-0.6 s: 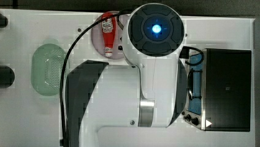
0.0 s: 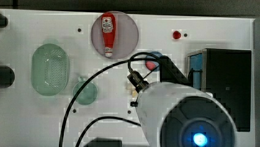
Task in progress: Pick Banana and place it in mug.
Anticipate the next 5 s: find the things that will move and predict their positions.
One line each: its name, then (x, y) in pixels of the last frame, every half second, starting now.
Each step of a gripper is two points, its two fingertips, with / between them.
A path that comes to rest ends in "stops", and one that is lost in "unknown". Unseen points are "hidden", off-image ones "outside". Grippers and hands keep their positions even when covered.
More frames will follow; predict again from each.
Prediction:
yellow peeled toy banana: (135, 90) hidden hidden hidden hidden hidden hidden hidden (85, 92) hidden (89, 95)
gripper: (158, 106)/(138, 82) (148, 91)/(133, 78) (144, 96)/(128, 92) (143, 92)/(127, 89) (141, 88)/(132, 87) (143, 87)/(136, 86) (138, 85)/(129, 83) (112, 86)/(102, 84) (86, 99)/(77, 96) (85, 99)/(75, 95) (92, 104)/(75, 96)

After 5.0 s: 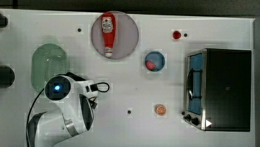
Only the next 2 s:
gripper: (91, 104)/(74, 95) (91, 95)/(74, 85) (132, 83)/(115, 64) (180, 97)/(165, 72) (166, 97)/(148, 72)

